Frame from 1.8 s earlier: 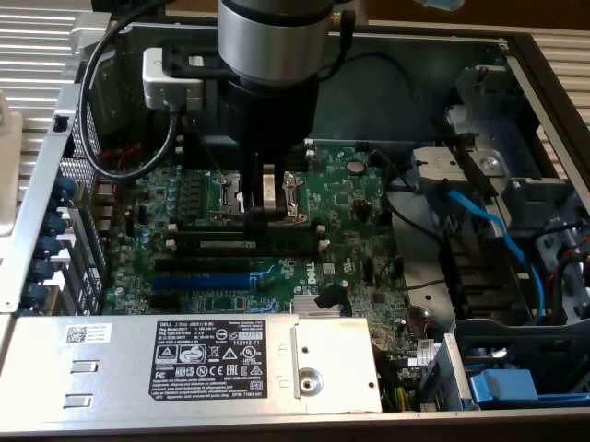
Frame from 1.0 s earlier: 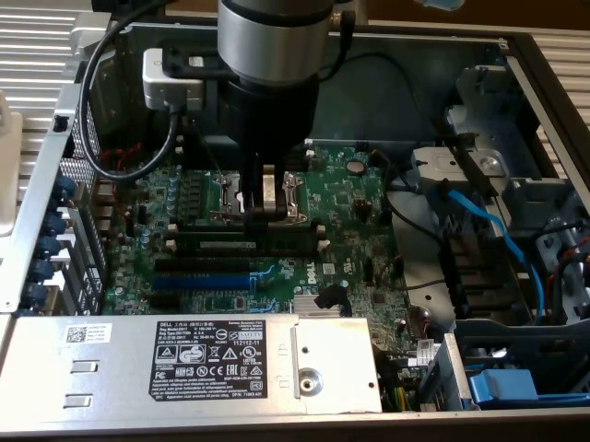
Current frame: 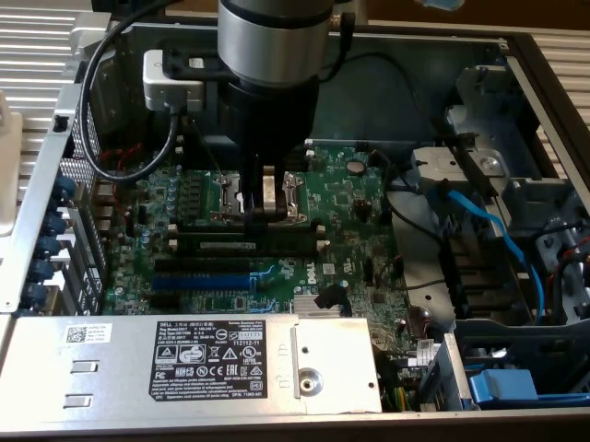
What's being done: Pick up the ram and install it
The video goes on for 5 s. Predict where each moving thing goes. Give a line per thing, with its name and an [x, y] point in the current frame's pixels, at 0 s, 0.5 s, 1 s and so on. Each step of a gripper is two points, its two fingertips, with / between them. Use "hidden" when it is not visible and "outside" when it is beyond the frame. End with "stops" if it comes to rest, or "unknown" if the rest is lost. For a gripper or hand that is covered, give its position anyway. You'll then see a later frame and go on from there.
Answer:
gripper: [255, 242]/[255, 242] [255, 243]/[255, 243] [255, 244]/[255, 244] [255, 244]/[255, 244] [255, 233]/[255, 233] [255, 223]/[255, 223] stops

